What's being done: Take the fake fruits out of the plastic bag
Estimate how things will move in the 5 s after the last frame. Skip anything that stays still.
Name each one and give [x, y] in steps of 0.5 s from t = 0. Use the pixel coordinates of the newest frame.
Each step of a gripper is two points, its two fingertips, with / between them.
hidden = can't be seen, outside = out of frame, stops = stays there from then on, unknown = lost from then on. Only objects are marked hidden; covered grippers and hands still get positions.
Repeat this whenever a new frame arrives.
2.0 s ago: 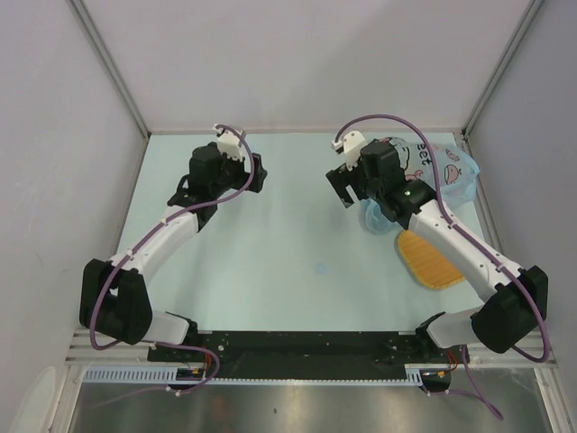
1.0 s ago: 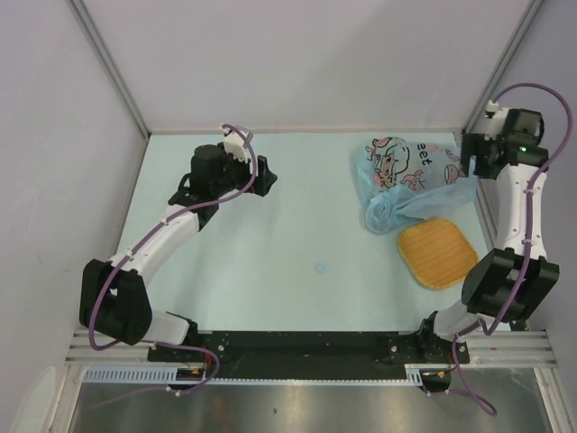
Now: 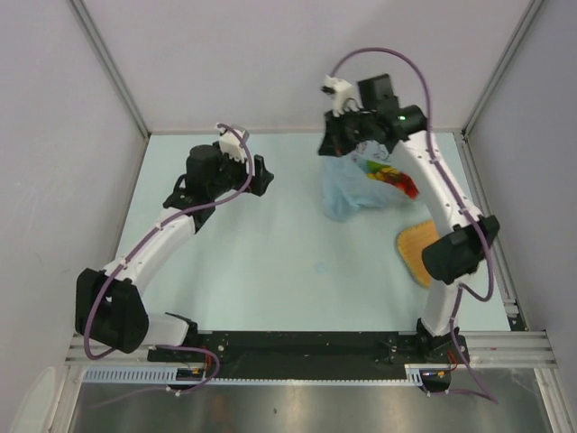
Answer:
light blue plastic bag: [370, 179] [313, 200] [312, 199] [312, 199] [300, 183] [271, 156] [280, 181] [289, 189] [284, 193] stops
yellow lemon: [387, 173] [339, 200] [341, 200] hidden hidden [300, 181] [297, 187] [310, 208] [313, 214] [313, 214] hidden
green apple: [375, 167] hidden hidden hidden hidden hidden [298, 164] hidden hidden hidden hidden
bunch of small red fruits: [399, 182] [305, 234] [306, 236] [306, 236] [300, 212] [272, 158] [259, 180] [269, 197] hidden [276, 199] hidden
dark purple round fruit: hidden hidden hidden hidden hidden hidden [283, 181] [289, 206] [288, 211] [288, 211] hidden
dark red fruit: hidden [295, 206] [298, 204] [303, 203] [303, 203] hidden [272, 193] [275, 206] [273, 211] [270, 214] hidden
robot's left gripper: [244, 165]/[271, 174] [206, 144]/[236, 152] [258, 174]/[277, 194] [258, 193]/[279, 213] [267, 195]/[267, 195] [212, 110]/[212, 110] [237, 192]/[237, 192] [241, 184]/[242, 184] [224, 117]/[249, 129] [371, 165]/[380, 179] [397, 227]/[407, 229]
robot's right gripper: [320, 152]/[320, 152] [257, 170]/[275, 155] [323, 208]/[344, 193] [325, 242]/[347, 234] [328, 208]/[328, 208] [319, 111]/[319, 111] [343, 167]/[363, 163] [382, 254]/[401, 237] [353, 200]/[376, 184] [444, 122]/[475, 130] [443, 146]/[473, 156]

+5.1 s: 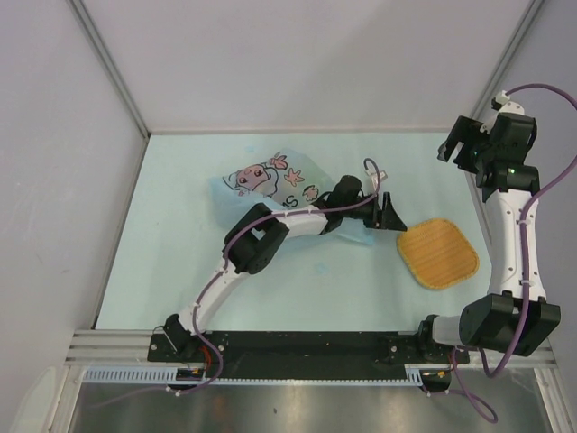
light blue plastic bag: [284, 197] [284, 198] [284, 198] [282, 196] [270, 188] [266, 183] [272, 189] [278, 194] [278, 193] [276, 175] [313, 137]
woven wicker tray: [437, 253] [440, 255] [444, 258] [435, 263] [371, 274] [339, 282] stops
yellow lemon: hidden [310, 212] [310, 212] [311, 214] hidden hidden hidden [310, 214] [310, 213] [313, 209] [335, 161]
green apple: hidden hidden hidden hidden hidden hidden hidden hidden hidden [309, 183] [337, 140]
yellow pear: hidden hidden hidden hidden hidden hidden hidden [290, 190] [288, 193] [288, 182] [322, 152]
bunch of small red fruits: hidden hidden hidden hidden hidden hidden hidden [279, 196] [278, 194] [270, 183] [301, 143]
dark purple round fruit: hidden hidden hidden hidden hidden hidden hidden [287, 209] [285, 206] [275, 178] hidden
robot's left gripper: [397, 229]/[407, 229] [406, 236]/[409, 235] [404, 239]/[411, 238] [408, 248]/[408, 248] [336, 247]/[336, 247] [305, 256]/[312, 263] [329, 175]/[336, 196] [253, 172]/[276, 194] [258, 180]/[280, 191] [274, 143]/[274, 143] [287, 105]/[287, 105]
robot's right gripper: [442, 148]/[472, 158] [440, 158]/[468, 168] [435, 163]/[463, 174] [434, 165]/[461, 176] [430, 160]/[455, 172] [400, 163]/[424, 172] [387, 150]/[409, 156] [323, 169]/[345, 164] [306, 214]/[326, 195] [327, 140]/[327, 140] [374, 103]/[374, 103]

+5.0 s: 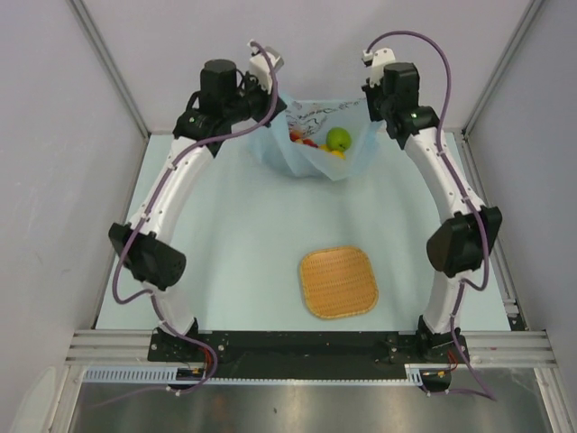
light blue plastic bag: [315, 135] [332, 169] stops
yellow lemon: [335, 160] [337, 183] [337, 185] [337, 186] [337, 186] [337, 189] [338, 211] [346, 253] [351, 260] [355, 266] [343, 279]
green apple: [338, 139] [353, 167] [351, 170] hidden hidden hidden hidden [350, 167] stops
yellow pear: [324, 151] [334, 160] [334, 161] hidden hidden hidden [335, 164] stops
bunch of small red fruits: [302, 142] [313, 162] [313, 163] [312, 165] [311, 166] stops
robot's left gripper: [287, 105]/[287, 105] [292, 181]/[292, 181] [294, 178]/[294, 178] [295, 178]/[295, 178] [297, 179]/[297, 179] [298, 179]/[298, 179] [300, 178]/[300, 178] [301, 181]/[301, 181] stops
robot's right gripper: [374, 104]/[374, 104] [370, 152]/[394, 141] [325, 163]/[334, 154] [324, 191]/[343, 181] [324, 189]/[345, 180] [330, 183]/[345, 175] [335, 239]/[342, 223] [347, 262]/[350, 245] [348, 269]/[351, 249] [349, 269]/[352, 246] [333, 210]/[342, 192]

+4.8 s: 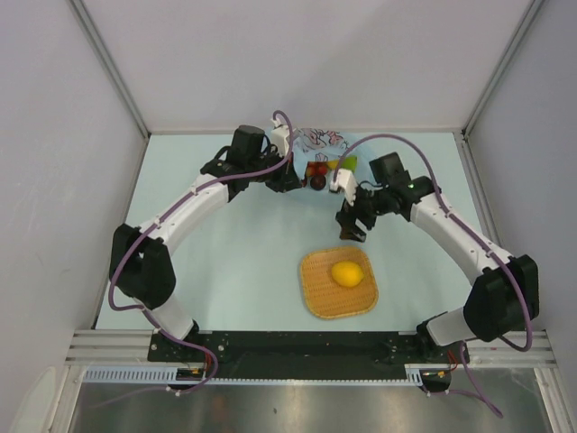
yellow lemon: [347, 273] [336, 290] [341, 267] [343, 278] [343, 280] [338, 268] [342, 276] [345, 279] [344, 279] [343, 280] [336, 286]
green apple: [350, 167] hidden [343, 166] hidden hidden [331, 165] [336, 206] [344, 237] [350, 250] [353, 255] [355, 269]
robot's right gripper: [340, 236]/[347, 214] [326, 178]/[335, 172] [336, 160]/[356, 149] [345, 174]/[365, 159] [342, 172]/[358, 160] [324, 173]/[338, 161] [331, 218]/[339, 203] [341, 251]/[348, 236] [347, 259]/[353, 244] [352, 266]/[357, 249] [356, 279]/[356, 261]

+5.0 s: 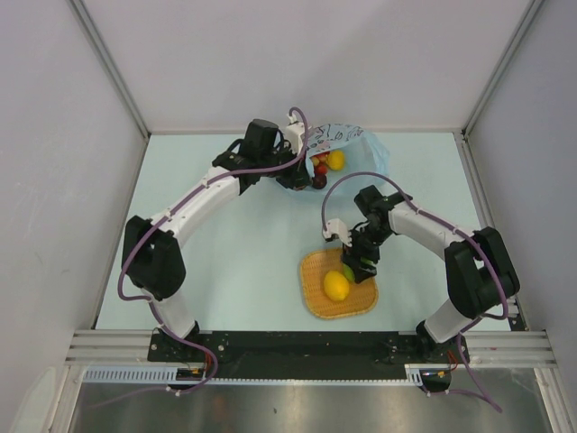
green apple: [355, 269] [357, 269] [346, 263] [351, 270] [346, 268] [343, 267] [343, 266] [343, 266] [343, 266] [340, 267] [334, 268]
yellow pear: [335, 160] [335, 160] [335, 160] [335, 160] [333, 159] hidden hidden [324, 152] [329, 181] [350, 214] [359, 264]
robot's right gripper: [356, 279]/[356, 261] [358, 282]/[357, 258] [354, 249]/[358, 222] [332, 185]/[349, 175] [328, 166]/[346, 160] [320, 158]/[340, 151] [327, 156]/[334, 152] [331, 160]/[339, 155] [332, 190]/[339, 184] [362, 236]/[367, 227] [375, 284]/[377, 274]

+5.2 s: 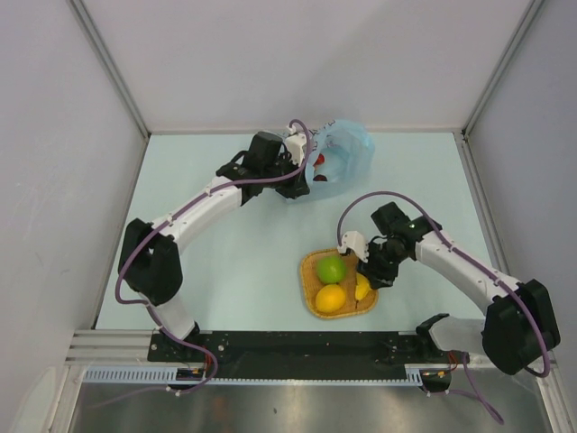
light blue plastic bag: [328, 161] [328, 161] [328, 161] [328, 161] [328, 161] [325, 162] [321, 164] [317, 168] stops
yellow pear: [362, 286] [357, 280] [353, 270] [354, 264] stops
bunch of small red fruits: [316, 161] [316, 161] [316, 161] [316, 161] [316, 161] hidden hidden hidden [306, 174] [307, 172] [308, 169]
dark purple round fruit: [320, 180] [320, 180] [320, 180] [320, 180] [320, 180] hidden hidden hidden [314, 183] [319, 194] [333, 215]
robot's left gripper: [309, 191]/[309, 191] [309, 191]/[309, 191] [309, 191]/[309, 191] [309, 191]/[309, 191] [309, 191]/[309, 191] [307, 193]/[307, 193] [286, 193]/[286, 193] [261, 200]/[261, 200] [268, 200]/[268, 200] [272, 198]/[272, 198] [279, 197]/[279, 197]
robot's right gripper: [373, 285]/[374, 275] [366, 277]/[367, 267] [363, 275]/[365, 256] [373, 278]/[379, 248] [361, 210]/[382, 188] [328, 159]/[347, 149] [305, 196]/[320, 188] [305, 182]/[323, 173] [315, 186]/[326, 178] [312, 183]/[321, 174] [338, 227]/[344, 216]

